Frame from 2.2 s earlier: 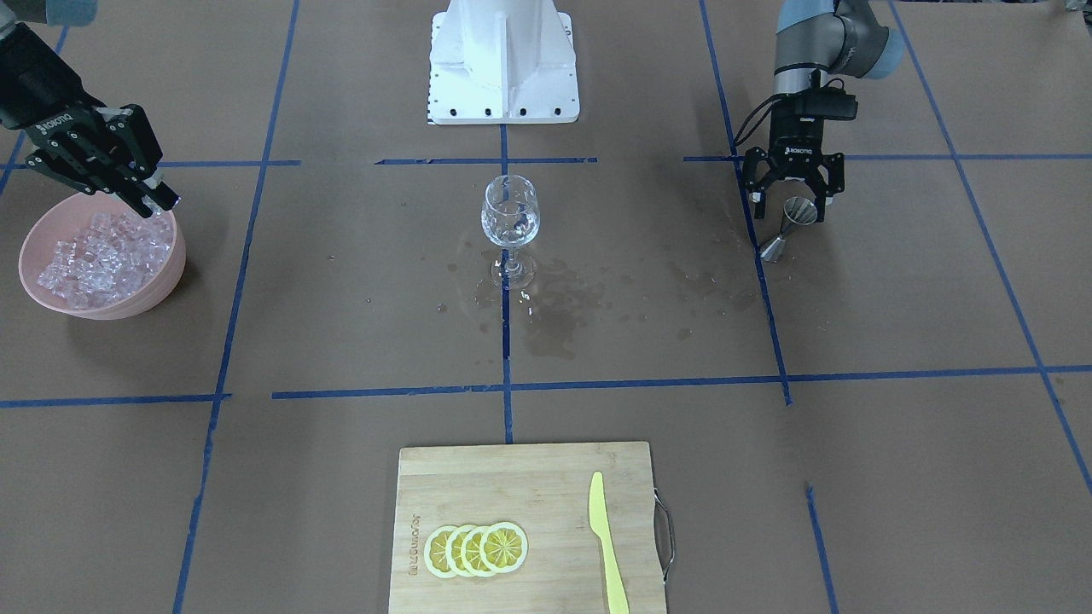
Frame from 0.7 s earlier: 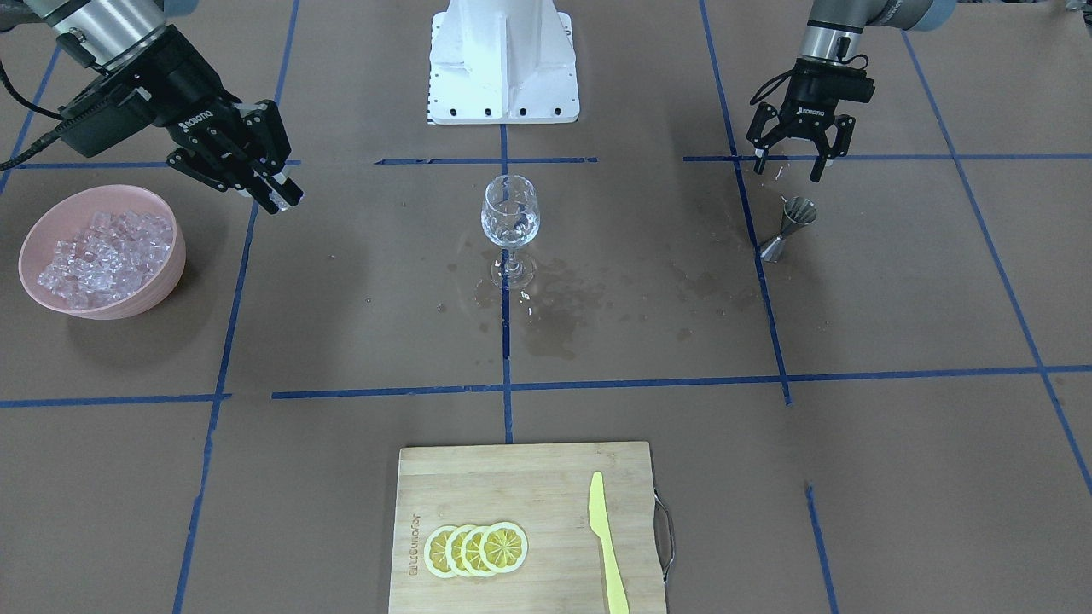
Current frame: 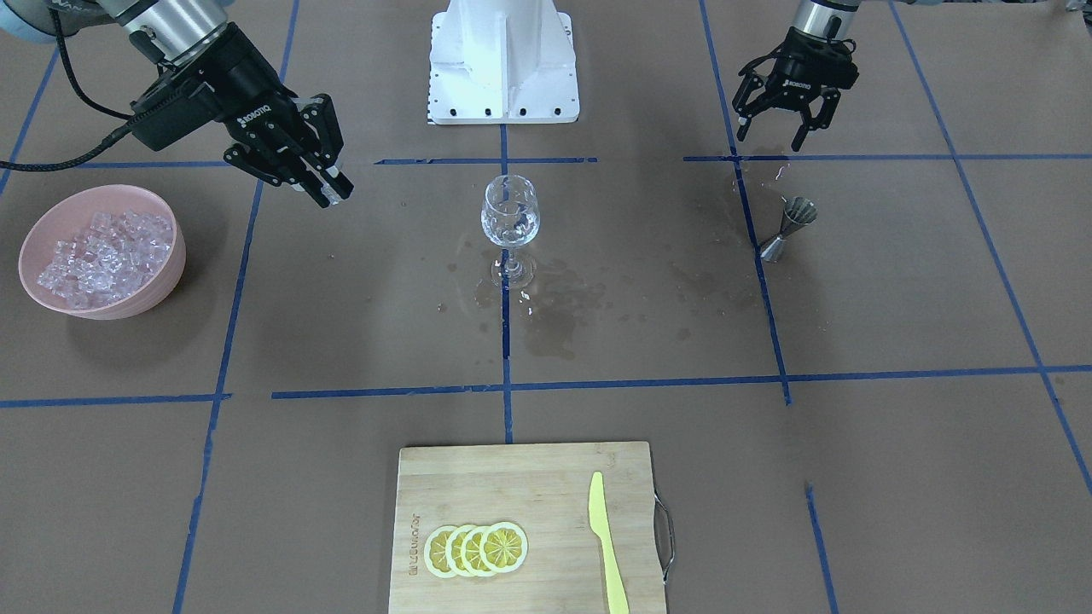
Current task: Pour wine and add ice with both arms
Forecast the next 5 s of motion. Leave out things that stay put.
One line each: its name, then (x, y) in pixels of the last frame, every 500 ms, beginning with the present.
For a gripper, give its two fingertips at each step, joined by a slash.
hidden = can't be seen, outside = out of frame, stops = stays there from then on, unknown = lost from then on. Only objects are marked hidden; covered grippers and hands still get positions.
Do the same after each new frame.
clear ice cube: (334, 196) (384, 186) (432, 176) (453, 176) (474, 177) (495, 177) (502, 193) (507, 209) (510, 218) stops
robot's left gripper: (791, 150)/(740, 140) (778, 122)/(727, 113) (770, 93)/(719, 84) (773, 83)/(720, 72) (787, 83)/(733, 71) (800, 81)/(744, 68) (804, 82)/(747, 69) (802, 78)/(746, 65) (827, 90)/(766, 75) (882, 102)/(815, 80) (956, 148)/(883, 122)
robot's right gripper: (350, 196)/(333, 204) (397, 190)/(380, 198) (448, 177)/(431, 184) (486, 175)/(469, 182) (505, 181)/(488, 188) (512, 179)/(494, 186) (517, 177)/(499, 184) (523, 175)/(488, 188) (530, 158)/(468, 182) (511, 149)/(446, 173) (445, 175)/(378, 196)

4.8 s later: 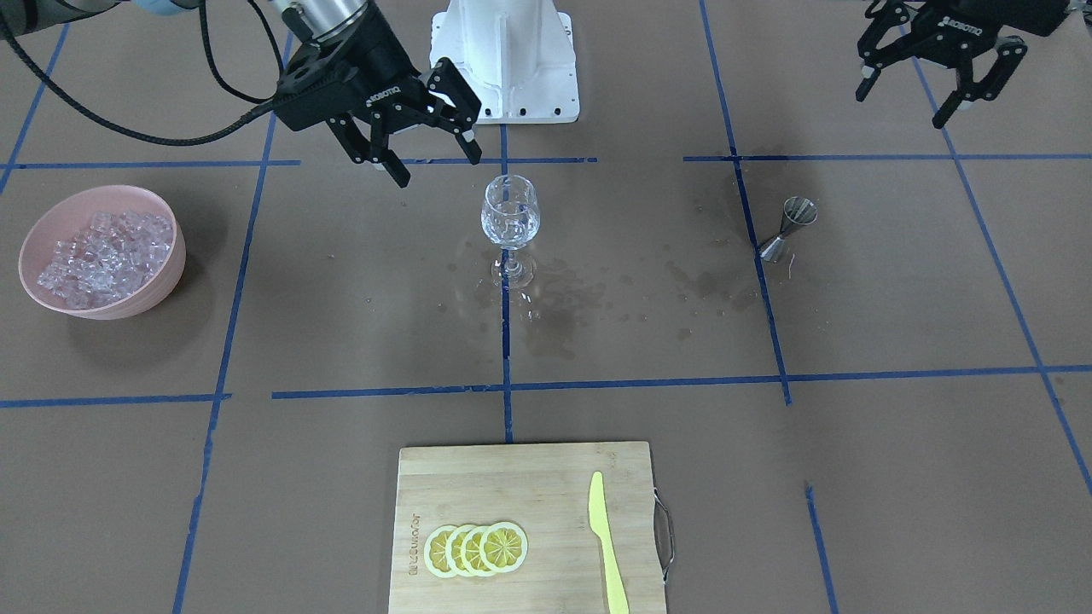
robot's left gripper: (931, 126)/(860, 101) (977, 169)/(902, 143) (1083, 217)/(994, 194) outside outside outside outside outside outside stops
robot's right gripper: (479, 161)/(413, 183) (395, 200)/(326, 220) (286, 250)/(208, 267) (136, 293)/(47, 312) outside outside outside outside outside stops

